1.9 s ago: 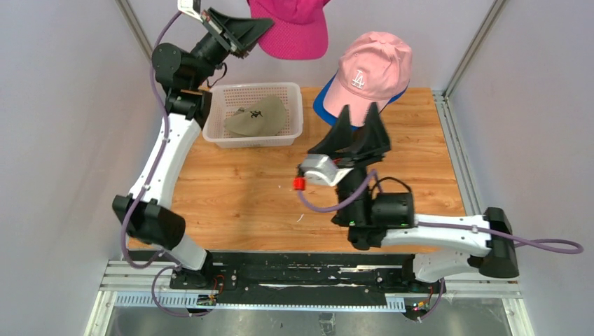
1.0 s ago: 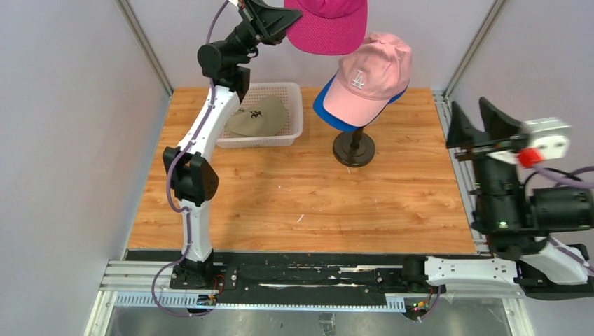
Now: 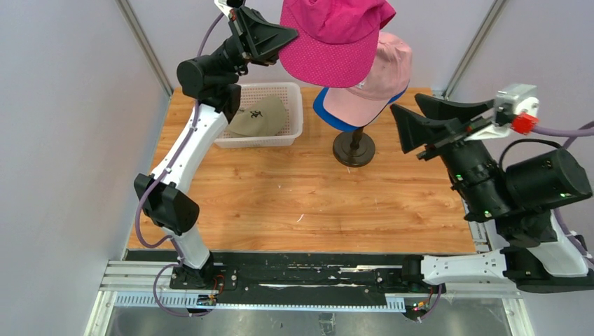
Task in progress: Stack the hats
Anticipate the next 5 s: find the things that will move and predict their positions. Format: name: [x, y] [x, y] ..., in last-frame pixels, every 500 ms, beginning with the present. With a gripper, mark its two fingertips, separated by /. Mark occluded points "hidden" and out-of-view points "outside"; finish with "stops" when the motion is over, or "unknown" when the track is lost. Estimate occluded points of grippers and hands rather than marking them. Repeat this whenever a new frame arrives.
magenta cap: [333, 38] [315, 31] [296, 23] [294, 20] [298, 16] [306, 18] [318, 21] [326, 23] [337, 24] [347, 25] [350, 24]
robot's left gripper: [298, 30]/[298, 30] [285, 22]/[285, 22] [264, 9]/[264, 9] [263, 5]/[263, 5] outside [274, 1]/[274, 1] [287, 5]/[287, 5] [297, 9]/[297, 9] [310, 10]/[310, 10] [318, 11]/[318, 11] [322, 11]/[322, 11]
robot's right gripper: [390, 103]/[412, 94] [347, 73]/[379, 63] [393, 29]/[428, 24] [417, 4]/[452, 1] [407, 6]/[435, 6] [397, 11]/[409, 15] [388, 16]/[391, 21] [389, 16]/[389, 21] [388, 17]/[386, 22] [387, 18]/[385, 22] [390, 17]/[390, 17]

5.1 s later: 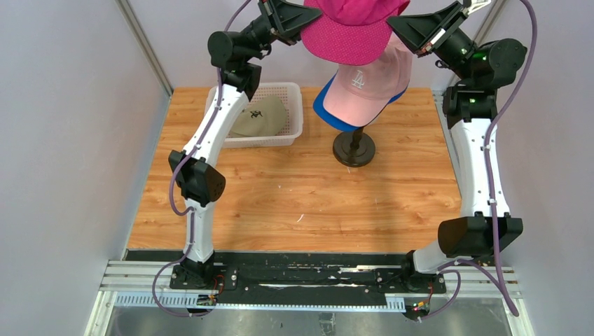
magenta cap: [350, 24] [352, 23] [366, 13] [379, 13] [389, 15] [390, 21] [389, 28] [389, 39] [385, 45] [381, 52] [372, 61]
robot's left gripper: [323, 11]/[321, 10] [325, 13]/[319, 7] [304, 15]/[299, 9] [297, 21]/[291, 16] [295, 28]/[289, 23] [296, 30]/[290, 26] [295, 32]/[289, 27] [292, 35]/[287, 30] [293, 36]/[287, 32] stops
robot's right gripper: [390, 18]/[389, 18] [393, 13]/[392, 13] outside outside [423, 3]/[423, 3] [420, 12]/[420, 12] [418, 28]/[418, 29] [415, 45]/[415, 45] [412, 55]/[411, 55] [406, 62]/[406, 63] [391, 76]/[391, 76]

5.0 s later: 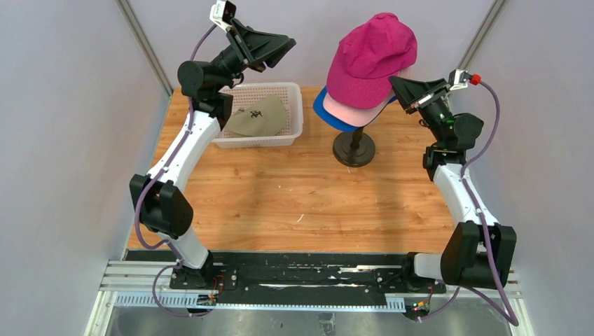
magenta cap: [371, 61] [369, 67] [367, 70] stops
robot's left gripper: [294, 40]/[288, 36] [296, 42]/[291, 38] [296, 44]/[292, 40] [297, 47]/[292, 43] [297, 47]/[293, 44] [296, 39]/[294, 34] [275, 81]/[281, 76] [246, 106]/[256, 103] [228, 115]/[244, 111] [231, 117]/[247, 113] [234, 121]/[246, 120]
robot's right gripper: [391, 77]/[391, 77] [389, 88]/[389, 89] [385, 93]/[385, 93] [384, 98]/[384, 98] [383, 98]/[383, 99] [385, 104]/[385, 108] [396, 128]/[402, 130] [392, 133]/[400, 136] [389, 135]/[397, 137] stops

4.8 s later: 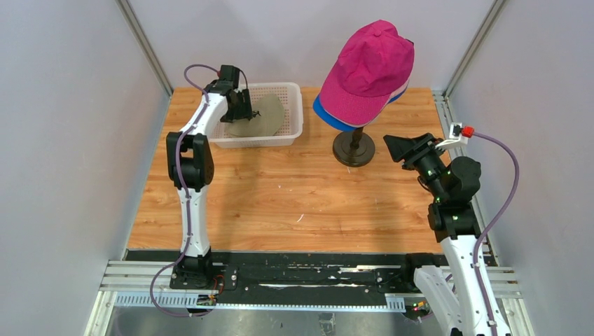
khaki cap with black logo: [257, 117] [256, 114] [253, 100] [256, 83] [263, 102] [278, 138] [293, 169] [304, 178] [312, 180] stops
robot's left gripper: [232, 122]/[248, 119] [240, 119]/[240, 119] [235, 100]/[235, 100] [236, 76]/[236, 76] [242, 90]/[242, 90] [254, 121]/[254, 121] [270, 147]/[270, 147] [288, 159]/[288, 159] [298, 160]/[298, 160] [304, 161]/[304, 161] [305, 159]/[305, 159]
robot's right gripper: [387, 136]/[394, 138] [386, 136]/[394, 139] [386, 137]/[394, 139] [384, 138]/[392, 140] [386, 141]/[393, 139] [377, 148]/[381, 146] [368, 162]/[368, 163] [360, 177]/[360, 180] [355, 180]/[355, 183] [352, 177]/[353, 182] [347, 177]/[347, 183]

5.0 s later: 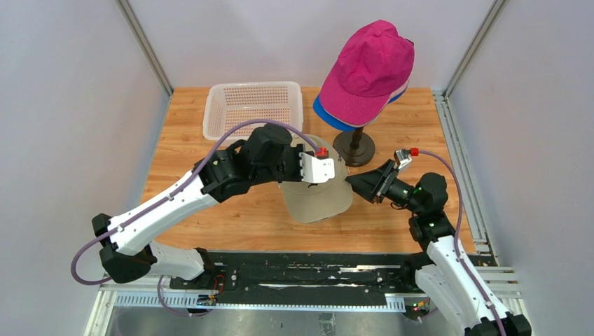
khaki cap with black logo: [316, 180] [318, 182] [319, 183] [311, 176] [296, 161] [282, 126] [287, 57] [337, 17] [371, 12] [380, 17] [381, 28]
robot's left gripper: [305, 159]/[305, 159] [308, 161]/[308, 161] [310, 164]/[310, 164] [298, 140]/[303, 157] [245, 109]/[264, 124] [202, 108]/[230, 114] [196, 111]/[225, 116] [211, 112]/[238, 117] [219, 112]/[246, 118] stops
robot's right gripper: [347, 178]/[347, 184] [345, 173]/[345, 177] [344, 173]/[344, 174] [345, 172]/[345, 172] [326, 164]/[326, 164] [306, 117]/[306, 117] [310, 50]/[311, 50] [362, 3]/[363, 3] outside [420, 2]/[420, 3] [411, 24]/[411, 24]

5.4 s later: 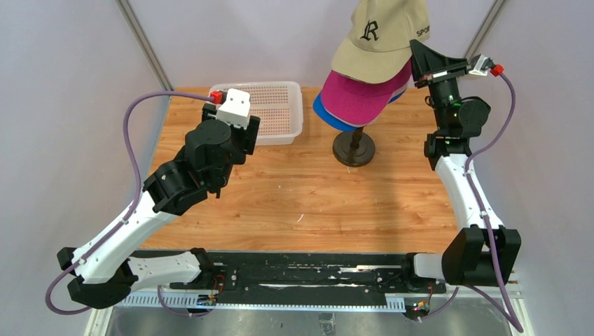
khaki cap with black logo: [382, 38] [380, 50] [375, 56] [371, 60] [370, 64] stops
robot's left gripper: [223, 117]/[249, 123] [223, 118]/[248, 125] [223, 119]/[248, 125] [233, 114]/[258, 121] [254, 93]/[279, 101] [275, 66]/[302, 74] [314, 28]/[343, 40] [333, 42]/[358, 57] [278, 50]/[303, 53] [311, 36]/[331, 41] [321, 46]/[336, 49]
robot's right gripper: [414, 40]/[413, 41] [412, 65]/[411, 65] [406, 69]/[406, 70] [396, 74]/[396, 75] [396, 82]/[396, 82] [395, 81]/[394, 81] stops

